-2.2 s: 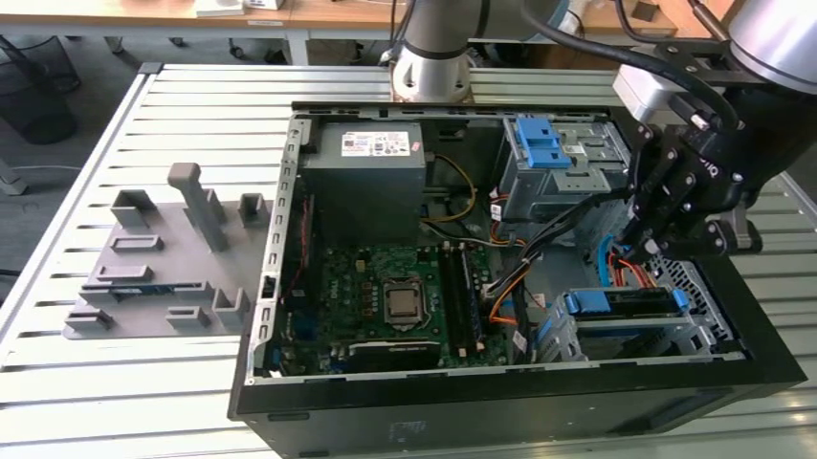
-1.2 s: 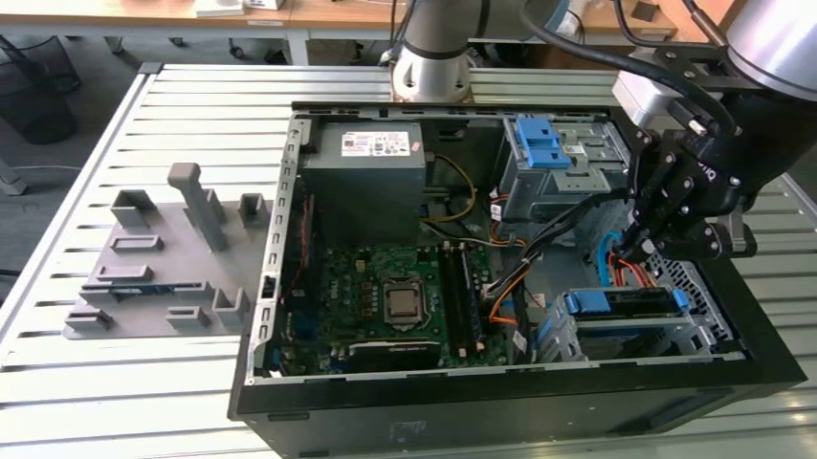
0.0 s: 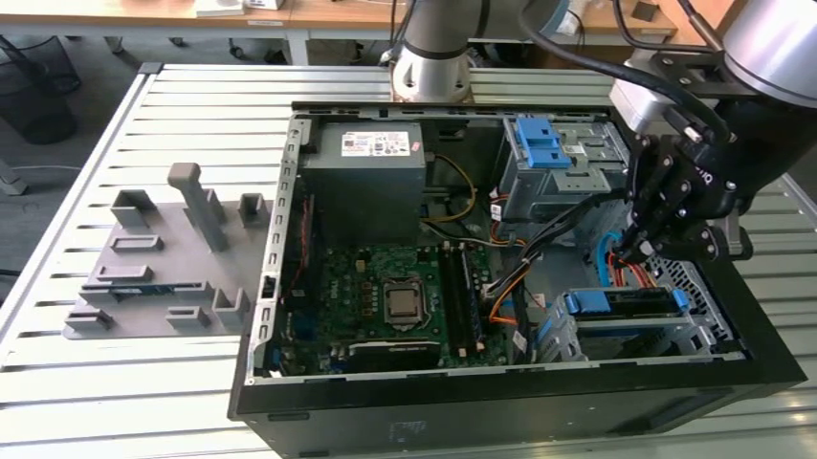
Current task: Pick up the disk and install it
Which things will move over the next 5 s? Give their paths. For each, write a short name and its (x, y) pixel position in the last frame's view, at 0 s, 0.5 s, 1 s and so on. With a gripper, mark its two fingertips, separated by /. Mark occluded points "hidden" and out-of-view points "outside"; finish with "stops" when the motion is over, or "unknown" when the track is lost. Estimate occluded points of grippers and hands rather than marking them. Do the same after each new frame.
gripper: (628, 251)/(631, 257) (626, 255)/(630, 261) (624, 259)/(627, 265) (624, 265)/(627, 271) (624, 265)/(627, 271) (622, 261)/(625, 268) (623, 266)/(626, 273) (623, 270)/(626, 277) (624, 274)/(627, 280) stops

